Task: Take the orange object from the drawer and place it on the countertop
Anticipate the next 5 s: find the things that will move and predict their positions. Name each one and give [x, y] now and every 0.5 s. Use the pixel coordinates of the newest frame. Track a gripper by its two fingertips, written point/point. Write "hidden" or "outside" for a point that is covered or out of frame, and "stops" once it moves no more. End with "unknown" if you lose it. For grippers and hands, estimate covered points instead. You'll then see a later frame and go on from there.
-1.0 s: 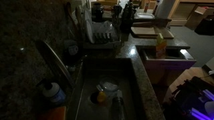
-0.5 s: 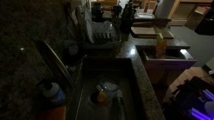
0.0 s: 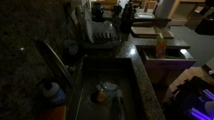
orange snack pouch: [161, 50] [161, 50] [161, 50] [161, 50] [161, 50] [161, 50] [161, 50] [162, 50] [163, 51] [163, 49] [163, 26]
yellow sponge: [160, 39] [160, 39] [160, 39] [160, 39] [160, 39] [160, 39] [160, 39] [160, 39] [160, 39] [160, 39] [156, 32]
gripper: [211, 16]/[201, 15] [207, 24]/[194, 21] [203, 24]/[191, 21] [184, 34]/[174, 29] [178, 35]/[169, 30] [177, 41]/[168, 37] [173, 44]/[163, 40] [173, 45]/[167, 43] [169, 44]/[168, 43] [168, 41]/[168, 41] [172, 16]/[171, 16]

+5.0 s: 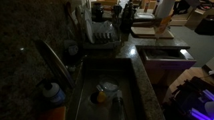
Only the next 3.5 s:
orange snack pouch: [163, 26] [181, 10] [182, 18] [180, 24] [179, 29] [178, 32] [178, 34] [178, 34]
yellow sponge: [156, 32] [151, 41] stops
gripper: [172, 16]/[171, 16] outside [193, 12]/[193, 12] [190, 17]/[190, 17] [189, 23]/[189, 23] [187, 27]/[187, 27] [188, 29]/[186, 28] [187, 24]/[183, 19]

